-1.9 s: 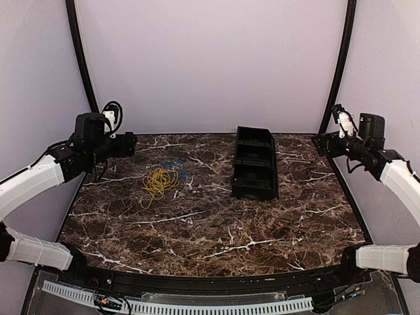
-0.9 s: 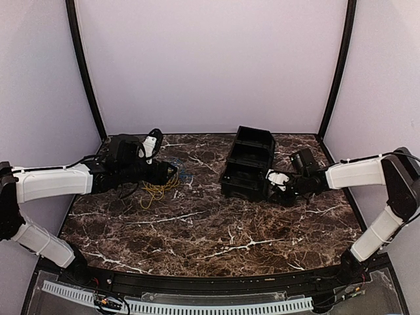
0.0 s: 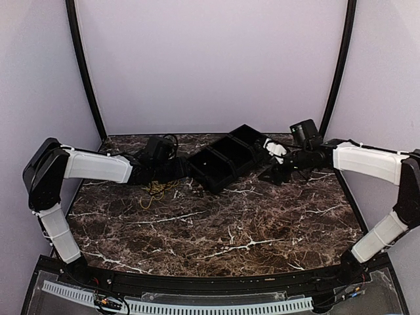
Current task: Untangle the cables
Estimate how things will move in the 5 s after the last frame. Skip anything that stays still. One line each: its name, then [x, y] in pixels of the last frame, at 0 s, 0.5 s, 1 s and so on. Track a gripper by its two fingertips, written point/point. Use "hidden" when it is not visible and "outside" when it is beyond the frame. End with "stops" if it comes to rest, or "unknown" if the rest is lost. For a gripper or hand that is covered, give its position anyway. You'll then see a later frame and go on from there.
black three-compartment bin: [230, 157] [231, 157] [242, 172] [251, 184] stops
yellow cable: [159, 183] [159, 183] [159, 183] [159, 183] [159, 183] [158, 184] [150, 199] [153, 224] stops
blue cable: hidden hidden hidden hidden hidden [175, 171] [164, 180] [169, 211] stops
thin grey cable: hidden hidden hidden hidden hidden [177, 176] [167, 184] [171, 210] stops
robot's left gripper: [177, 173]/[191, 168] [196, 173]/[205, 169] [203, 171]/[207, 170] [198, 165]/[212, 165] [155, 152]/[175, 152] [159, 168]/[172, 168] [156, 181]/[156, 180] [152, 202]/[158, 201] [127, 195]/[141, 189] [126, 206]/[138, 200] [128, 203]/[140, 197]
robot's right gripper: [259, 178]/[265, 163] [282, 169]/[291, 157] [281, 170]/[289, 158] [282, 170]/[290, 157] [282, 170]/[290, 157] [281, 171]/[289, 158] [280, 174]/[287, 161] [240, 186]/[241, 171] [196, 202]/[196, 193] [178, 202]/[178, 194] [175, 204]/[175, 195]

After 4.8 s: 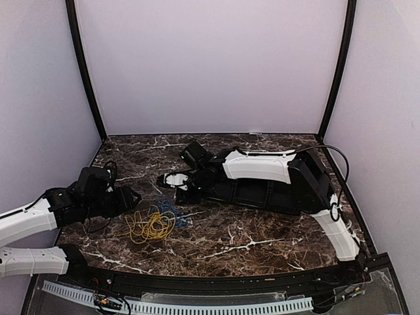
thin grey cable: [171, 210] [171, 210] [170, 208] [170, 205] [173, 194] [194, 144] [217, 109] [249, 139] [269, 158] [284, 172] [282, 178]
robot's left gripper: [128, 203]/[140, 197] [129, 201]/[141, 195] [134, 201]/[146, 198] [146, 191]/[157, 194] [164, 193]/[170, 194] [168, 200]/[171, 200] [164, 206]/[169, 206] [169, 170]/[181, 170] [172, 142]/[187, 144] [158, 147]/[174, 151] [149, 140]/[164, 142]
robot's right gripper: [177, 204]/[178, 196] [170, 203]/[170, 197] [171, 199]/[171, 199] [166, 188]/[166, 188] [164, 183]/[164, 183] [172, 132]/[172, 132] [234, 78]/[234, 78] [261, 126]/[261, 126] [292, 140]/[292, 140] [304, 158]/[304, 158] [295, 169]/[295, 169]

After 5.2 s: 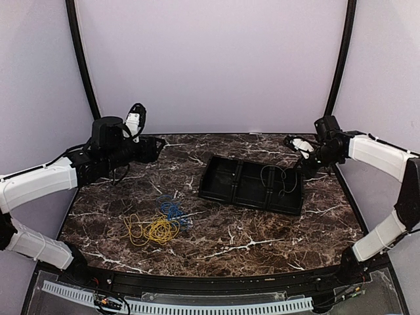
thin grey cable: [279, 178] [280, 167] [283, 173] [284, 180] [289, 175] [291, 181] [286, 190] [287, 188] [285, 195] [285, 196] hidden
robot's left gripper: [148, 140]/[164, 142] [147, 140]/[162, 142] [146, 140]/[162, 142] [147, 140]/[163, 142] [148, 140]/[163, 142] [148, 140]/[163, 142] [149, 143]/[165, 146] [147, 148]/[163, 151] [142, 176]/[156, 176] [137, 201]/[149, 200] [135, 224]/[144, 221]
robot's right gripper: [294, 170]/[294, 170] [297, 145]/[297, 145] [303, 152]/[303, 152] [298, 171]/[298, 171] [307, 152]/[307, 152] [305, 164]/[305, 164] [291, 179]/[291, 179] [288, 177]/[294, 169] [264, 166]/[267, 156] [192, 205]/[191, 194] [169, 242]/[166, 226]

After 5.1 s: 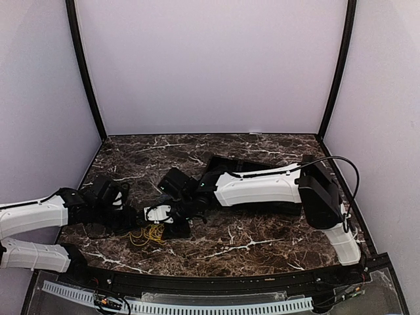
yellow cable: [154, 231] [157, 229] [161, 223] stops
robot's left gripper: [135, 228]/[144, 224] [136, 226]/[144, 223] [138, 226]/[143, 224] [141, 226]/[146, 224] [144, 237]/[150, 232] [146, 233]/[150, 230] [150, 229]/[150, 229] [116, 172]/[116, 172] [134, 221]/[140, 217] [141, 235]/[146, 230] [145, 235]/[149, 230]
robot's right gripper: [163, 239]/[161, 223] [165, 222]/[165, 222] [168, 217]/[168, 217] stops

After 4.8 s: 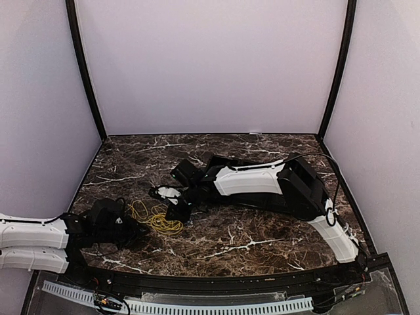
thin grey cable: [139, 217] [139, 217] [140, 217] [131, 200] [104, 118] [119, 115] [129, 140] [155, 171] [167, 168] [208, 176] [270, 174]
robot's left gripper: [144, 235]/[149, 230] [146, 230]/[148, 227] [154, 228]/[154, 228] [126, 184]/[126, 184] [92, 111]/[93, 111] [97, 100]/[97, 99] [125, 134]/[125, 134] [156, 159]/[156, 159] [163, 163]/[164, 163] [158, 158]/[166, 164] [144, 146]/[161, 150]
robot's right gripper: [168, 218]/[168, 218] [168, 218]/[168, 218] [168, 218]/[168, 218] [168, 218]/[168, 218] [168, 218]/[168, 218] [170, 220]/[172, 213] [174, 186]/[175, 175] [188, 161]/[190, 150] [179, 167]/[180, 160] [199, 161]/[199, 160] [276, 144]/[276, 144]

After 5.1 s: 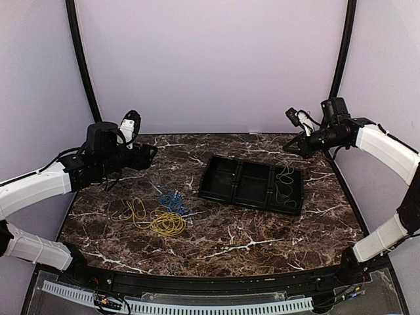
thin grey cable: [285, 173] [282, 180] [286, 185] [285, 189] stops
robot's left gripper: [140, 146]/[157, 150] [127, 140]/[145, 143] [127, 141]/[145, 145] [127, 142]/[146, 145] [131, 159]/[152, 162] [142, 179]/[156, 179] [142, 205]/[155, 204] [141, 210]/[154, 209] [140, 209]/[153, 207] [139, 204]/[152, 203] [151, 192]/[161, 194]
robot's right gripper: [283, 148]/[284, 148] [291, 175]/[291, 175] [295, 174]/[296, 174] [288, 180]/[288, 180] [293, 173]/[301, 165] [255, 175]/[257, 167] [193, 209]/[193, 203] [179, 216]/[180, 210] [179, 217]/[180, 212] [181, 218]/[181, 217] [171, 186]/[172, 186]

